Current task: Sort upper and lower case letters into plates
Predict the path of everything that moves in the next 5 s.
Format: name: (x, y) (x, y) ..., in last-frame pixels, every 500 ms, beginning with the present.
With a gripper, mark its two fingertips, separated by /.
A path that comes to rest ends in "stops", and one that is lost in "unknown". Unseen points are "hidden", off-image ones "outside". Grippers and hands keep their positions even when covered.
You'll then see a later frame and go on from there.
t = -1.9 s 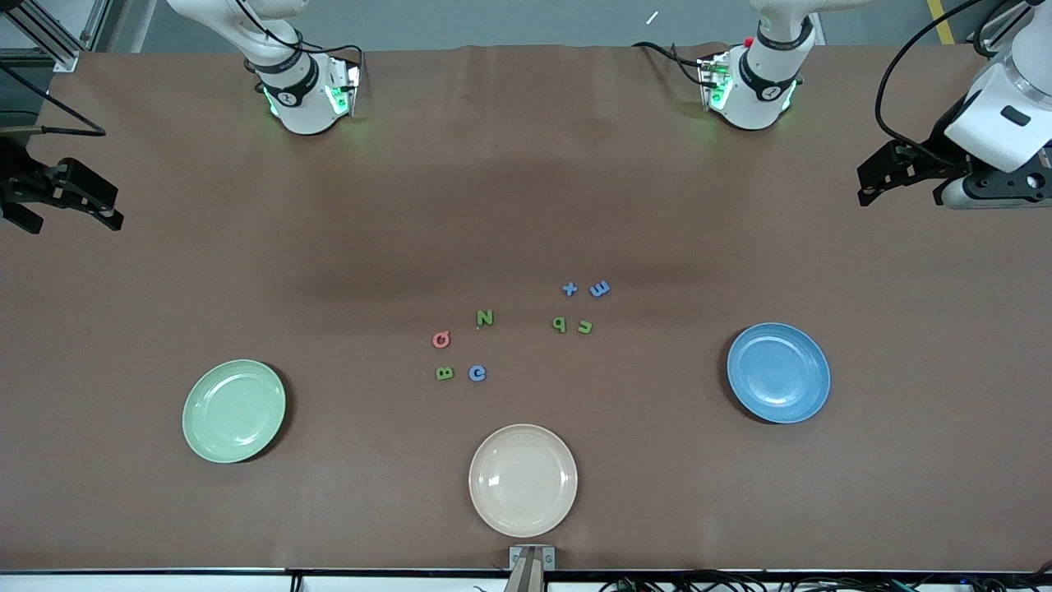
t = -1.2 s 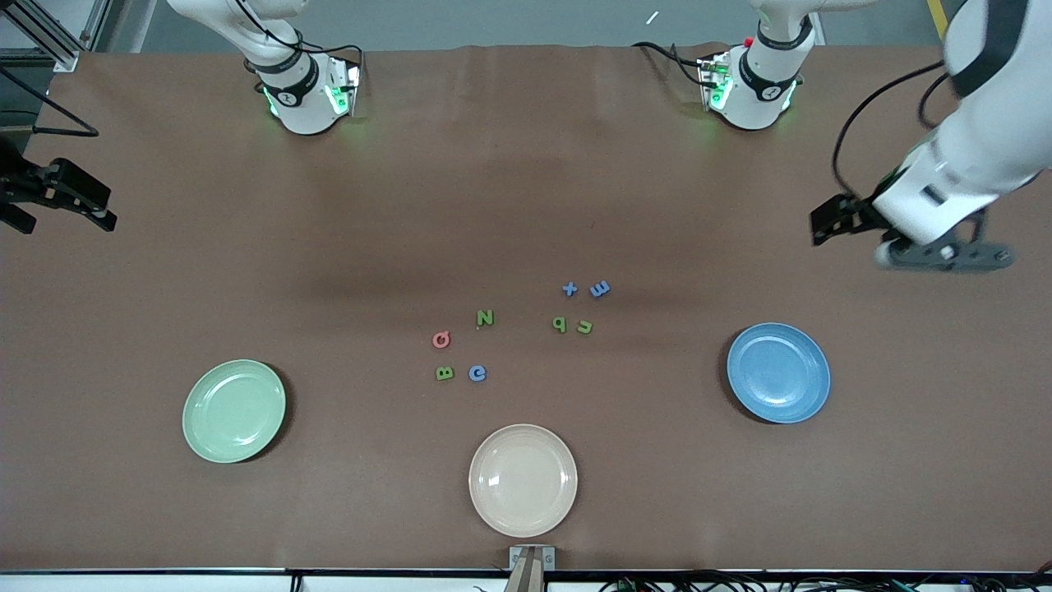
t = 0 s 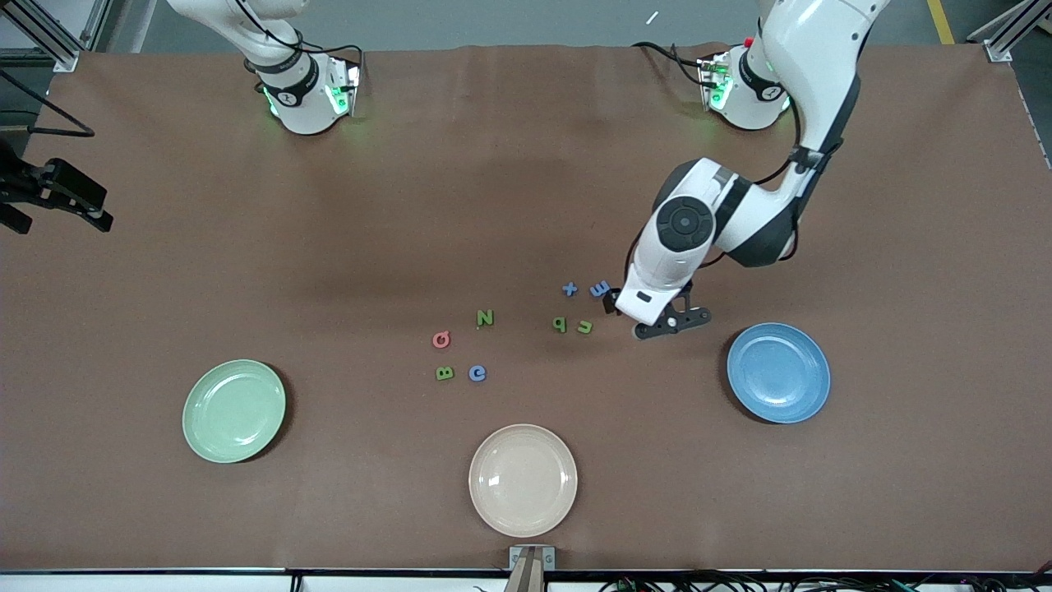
blue letter m: (600, 289) hidden hidden hidden hidden hidden hidden hidden (763, 367) stops
robot's left gripper: (617, 311)/(661, 299) (590, 298)/(625, 280) (590, 298)/(618, 280) (589, 299)/(613, 285) (593, 299)/(608, 290) (648, 320)/(665, 312) (766, 356)/(784, 350) (747, 370)/(783, 361) (666, 360)/(708, 347) (610, 354)/(643, 336) (578, 347)/(604, 329)
robot's right gripper: (35, 229)/(109, 227) (53, 239)/(125, 236) (161, 283)/(225, 272) (262, 334)/(316, 321) (341, 362)/(390, 352) (386, 381)/(430, 375) (408, 373)/(451, 371) (413, 374)/(456, 372) (423, 371)/(462, 369) (427, 374)/(456, 372) (433, 376)/(451, 374)

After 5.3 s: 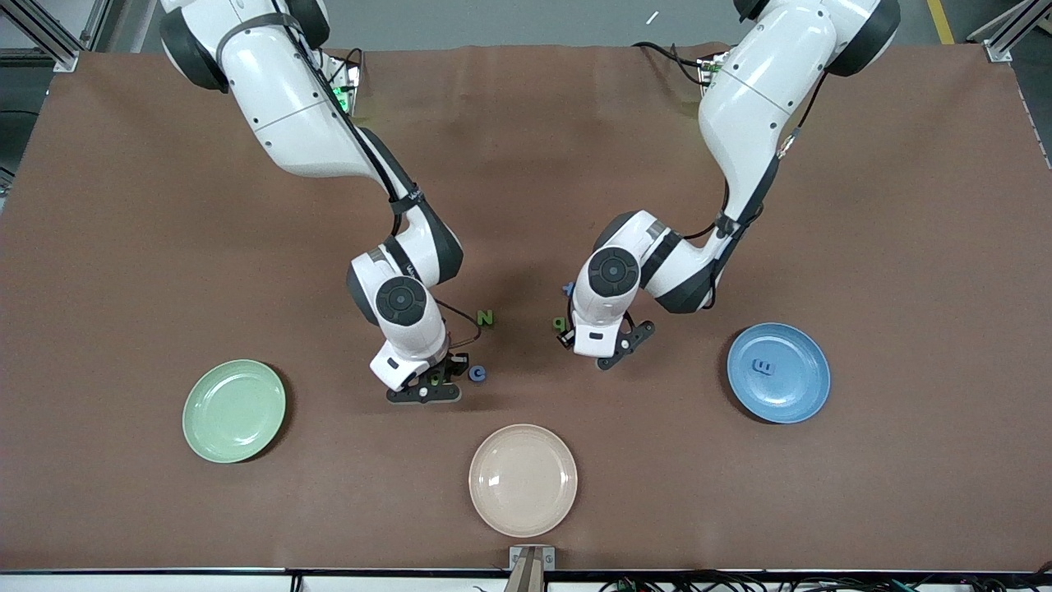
robot's left gripper: (573, 341)/(595, 323) (579, 341)/(595, 323) (578, 340)/(592, 322) (583, 337)/(591, 328) (656, 385)/(666, 377) (731, 389)/(744, 384) (771, 382)/(791, 377) (716, 376)/(762, 366) (589, 324)/(628, 322) (563, 323)/(592, 324) (548, 321)/(574, 321)
robot's right gripper: (431, 378)/(448, 378) (367, 395)/(386, 393) (231, 413)/(251, 407) (225, 411)/(259, 400) (290, 396)/(333, 385) (406, 351)/(446, 354) (426, 337)/(462, 345) (422, 336)/(455, 344) (429, 336)/(450, 342) (426, 341)/(441, 345) (321, 370)/(340, 372)

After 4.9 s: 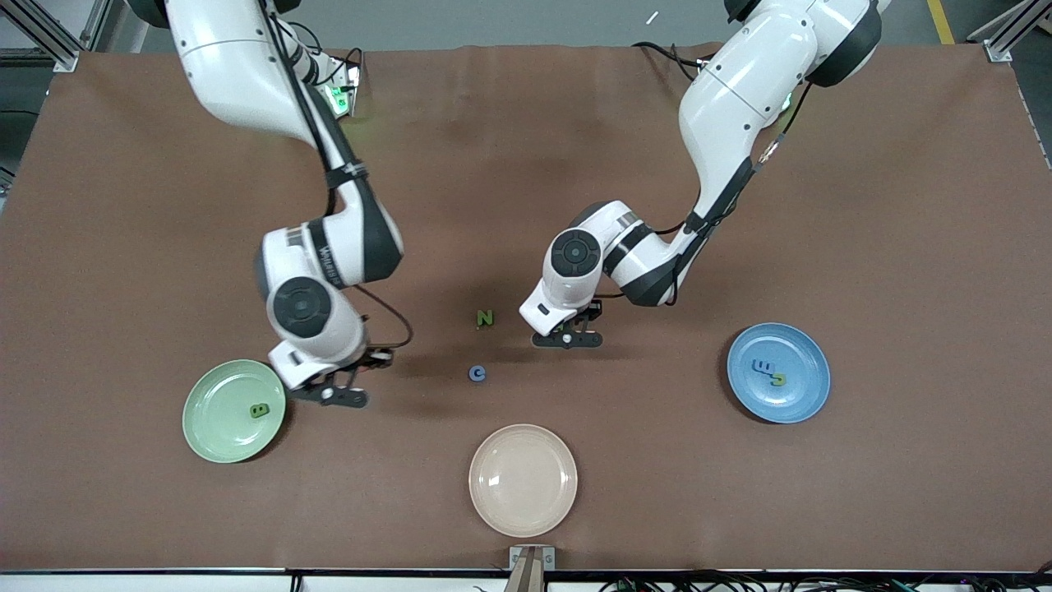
robot's left gripper: (547, 320)/(574, 320) (546, 317)/(568, 316) (548, 321)/(570, 321) (554, 324)/(566, 323) (605, 364)/(618, 361) (744, 379)/(757, 376) (787, 360)/(802, 356) (732, 362)/(777, 354) (602, 329)/(642, 312) (559, 308)/(592, 287) (558, 297)/(578, 282)
robot's right gripper: (358, 359)/(376, 362) (216, 389)/(236, 386) (195, 408)/(232, 401) (244, 404)/(293, 396) (378, 365)/(423, 358) (457, 327)/(500, 320) (461, 326)/(503, 321) (469, 322)/(504, 319) (480, 322)/(494, 321) (417, 347)/(433, 347) (290, 383)/(308, 380)

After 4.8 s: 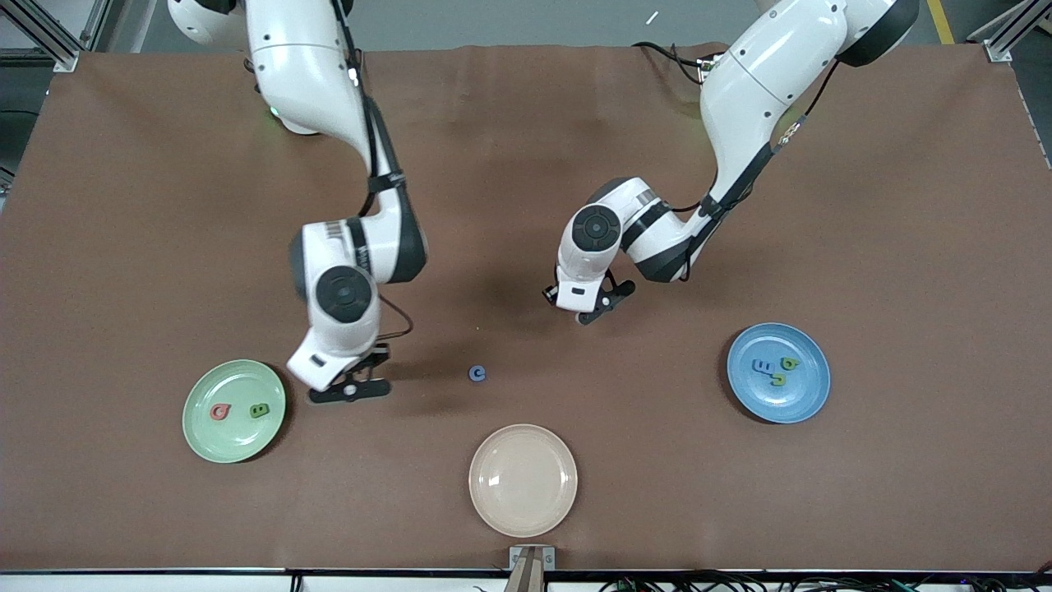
robot's left gripper: (558, 298)/(580, 282) (563, 296)/(572, 290) (607, 340)/(618, 334) (724, 375)/(737, 370) (752, 371)/(765, 367) (745, 381)/(758, 378) (741, 397)/(782, 386) (777, 385)/(830, 372) (825, 346)/(889, 336) (873, 306)/(944, 293) (893, 253)/(965, 242)
robot's right gripper: (341, 370)/(358, 368) (231, 395)/(249, 390) (217, 405)/(250, 395) (256, 409)/(303, 397) (375, 382)/(419, 384) (434, 363)/(474, 374) (452, 369)/(490, 384) (460, 370)/(492, 383) (471, 374)/(486, 381) (445, 380)/(461, 385) (318, 404)/(336, 403)

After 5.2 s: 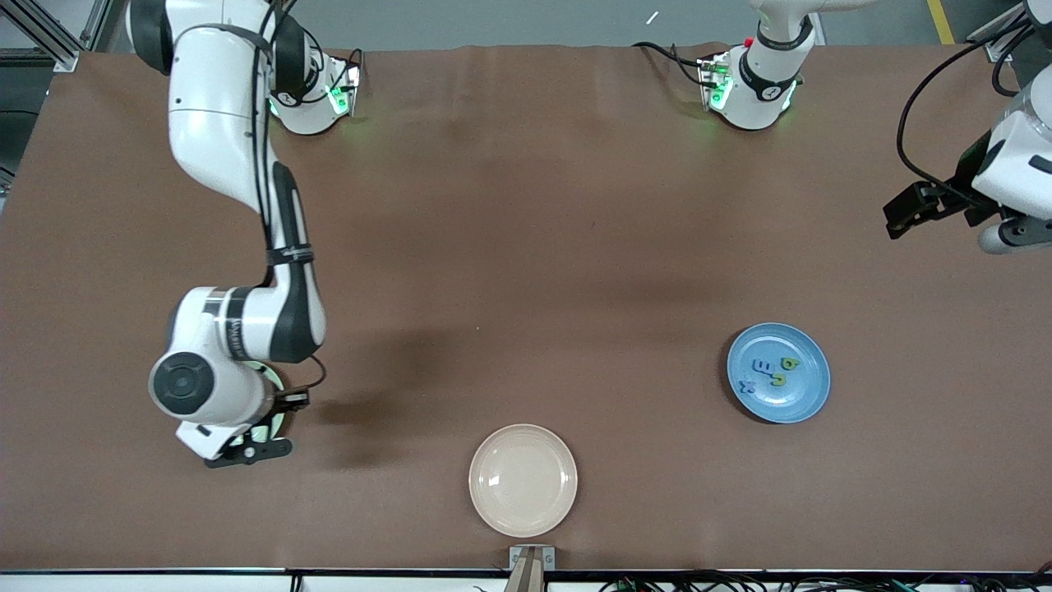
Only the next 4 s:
robot's left gripper: (892, 234)/(963, 222) (903, 208)/(972, 193) (908, 205)/(980, 197) (911, 200)/(984, 196) (903, 203)/(976, 200) (885, 204)/(955, 203) (854, 204)/(919, 198) (855, 205)/(919, 197) (865, 203)/(931, 194)
robot's right gripper: (275, 410)/(294, 407) (220, 425)/(245, 418) (197, 440)/(250, 424) (133, 404)/(195, 386) (76, 363)/(144, 353) (101, 300)/(168, 299) (104, 253)/(172, 251) (60, 244)/(129, 243) (52, 228)/(123, 226)

